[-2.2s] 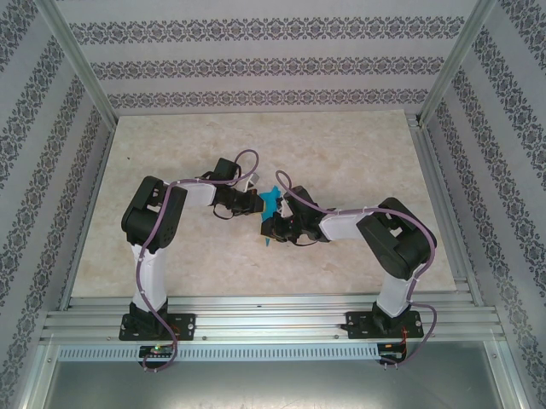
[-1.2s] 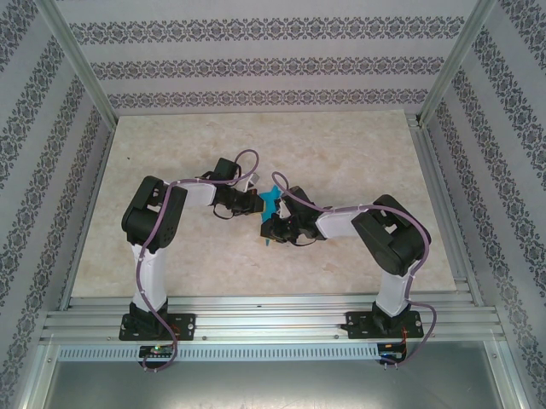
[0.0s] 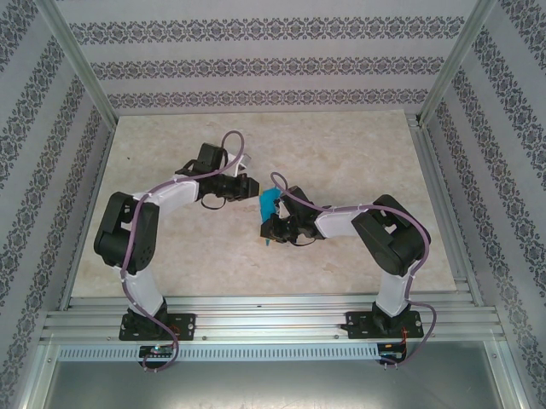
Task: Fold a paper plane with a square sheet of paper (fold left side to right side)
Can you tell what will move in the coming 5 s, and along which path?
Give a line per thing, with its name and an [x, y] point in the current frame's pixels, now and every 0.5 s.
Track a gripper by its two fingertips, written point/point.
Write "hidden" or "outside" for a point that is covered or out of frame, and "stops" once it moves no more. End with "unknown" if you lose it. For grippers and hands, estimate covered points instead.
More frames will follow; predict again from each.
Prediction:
robot's left gripper: [260, 194]/[262, 193] [273, 205]/[275, 205] [272, 210]/[274, 210] [272, 211]/[273, 211] [272, 211]/[273, 211] [272, 211]/[273, 211] [267, 206]/[273, 204] [259, 210]/[270, 208] [264, 213]/[275, 213] [266, 224]/[275, 225] [269, 223]/[271, 224]
robot's right gripper: [261, 236]/[264, 237] [262, 236]/[265, 237] [263, 236]/[265, 237] [278, 210]/[281, 212] [281, 202]/[281, 202] [274, 206]/[275, 206] stops

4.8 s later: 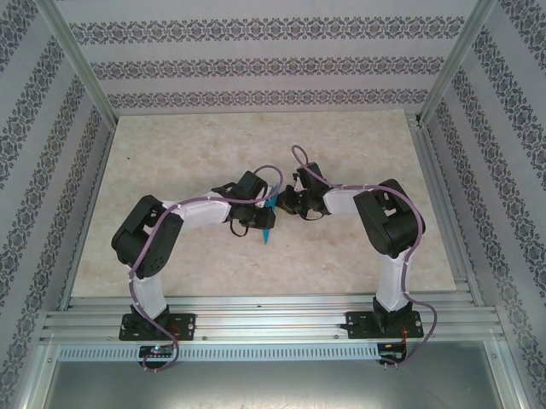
robot's left gripper: [268, 224]/[272, 224] [268, 223]/[270, 223] [269, 225]/[270, 225] [267, 224]/[268, 224] [268, 224]/[268, 224] [267, 224]/[268, 223] [255, 229]/[257, 227] [271, 231]/[272, 231] [267, 233]/[268, 233] stops
robot's right gripper: [276, 205]/[277, 206] [276, 206]/[277, 206] [281, 200]/[283, 201] [273, 203]/[275, 204] [265, 209]/[267, 210] [265, 210]/[266, 211] [266, 209]/[267, 210] [266, 209]/[267, 211] [266, 209]/[267, 210] [266, 204]/[267, 205] [262, 216]/[263, 217]

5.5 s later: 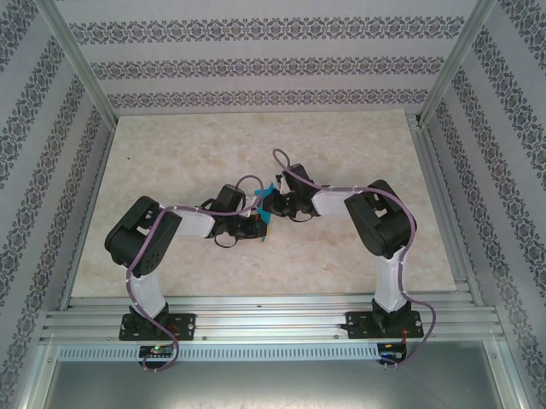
robot's left gripper: [268, 234]/[268, 234] [268, 234]/[268, 234] [267, 234]/[268, 234] [267, 234]/[268, 234] [267, 234]/[268, 234] [267, 235]/[267, 235] [265, 243]/[265, 243] [260, 250]/[261, 250] [270, 235]/[270, 235] stops
robot's right gripper: [263, 209]/[264, 209] [269, 197]/[271, 198] [269, 193]/[271, 194] [279, 182]/[282, 184] [277, 193]/[280, 194] [265, 208]/[268, 209] [265, 209]/[268, 210] [265, 208]/[268, 210] [264, 207]/[267, 209] [267, 208]/[269, 210] [263, 210]/[264, 211]

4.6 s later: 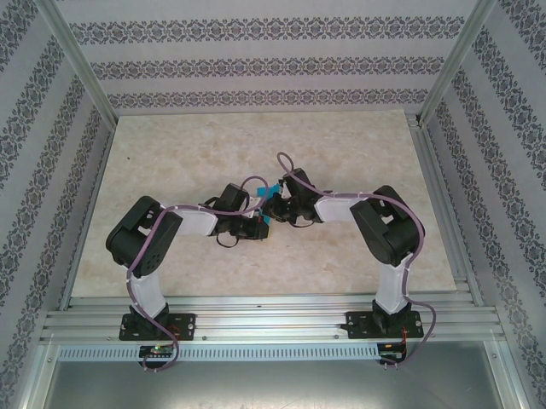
robot's left gripper: [269, 236]/[269, 236] [269, 236]/[269, 236] [268, 236]/[269, 236] [265, 235]/[269, 234] [211, 193]/[222, 188] [206, 213]/[217, 207] [245, 202]/[249, 199] [247, 196]/[251, 194] [226, 208]/[232, 204] stops
robot's right gripper: [263, 212]/[265, 213] [263, 209]/[265, 209] [273, 193]/[276, 193] [291, 175]/[296, 177] [266, 199]/[281, 200] [268, 209]/[277, 208] [284, 214]/[293, 215] [261, 203]/[273, 204] [254, 218]/[270, 216] [254, 221]/[270, 219] [259, 223]/[271, 220]

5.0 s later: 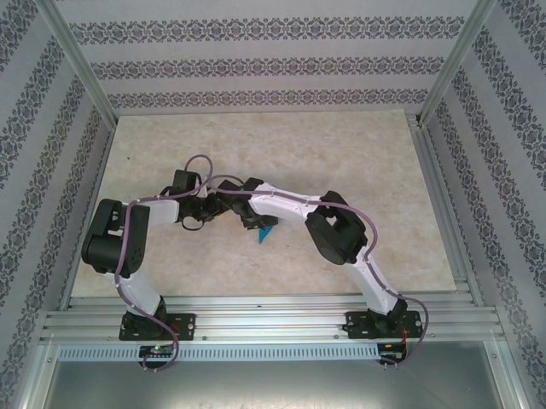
blue folded paper plane: [270, 212] [271, 213] [281, 207] [299, 197] [305, 199] [312, 167] [310, 155] stops
robot's left gripper: [225, 211]/[231, 207] [225, 211]/[231, 207] [224, 208]/[231, 204] [197, 197]/[214, 193] [178, 202]/[199, 197] [169, 204]/[197, 198] [168, 205]/[196, 199] [169, 206]/[197, 200] [165, 197]/[194, 190] [142, 194]/[174, 187] [140, 194]/[172, 189]
robot's right gripper: [259, 223]/[271, 221] [268, 224]/[274, 223] [276, 223]/[276, 223] [308, 208]/[308, 208] [308, 214]/[309, 214] [316, 171]/[316, 171] [312, 166]/[314, 166] [310, 168]/[317, 168] [326, 152]/[342, 152] [369, 193]/[400, 200] [367, 182]/[396, 188]

